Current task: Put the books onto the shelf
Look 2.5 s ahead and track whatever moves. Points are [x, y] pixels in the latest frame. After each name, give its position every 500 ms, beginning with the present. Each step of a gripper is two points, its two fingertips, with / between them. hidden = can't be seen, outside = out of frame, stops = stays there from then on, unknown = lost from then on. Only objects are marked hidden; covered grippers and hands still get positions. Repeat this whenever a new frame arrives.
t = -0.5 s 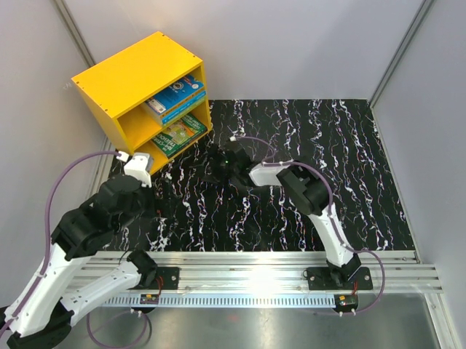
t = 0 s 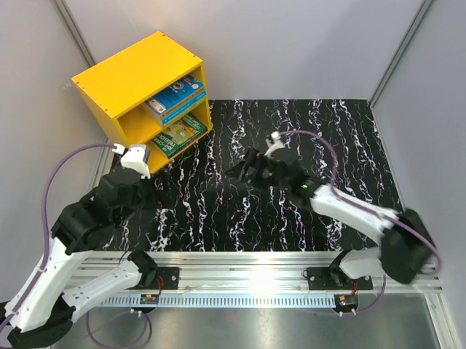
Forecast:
robot's left gripper: [149, 188]/[177, 189] [140, 165]/[171, 163] [147, 172]/[176, 169] [127, 183]/[153, 174] [127, 189]/[151, 182] [128, 176]/[152, 170]
robot's right gripper: [227, 172]/[244, 179] [285, 181]/[299, 178] [293, 195]/[308, 195] [286, 194]/[301, 193] [284, 196]/[298, 194] [270, 197]/[286, 195]

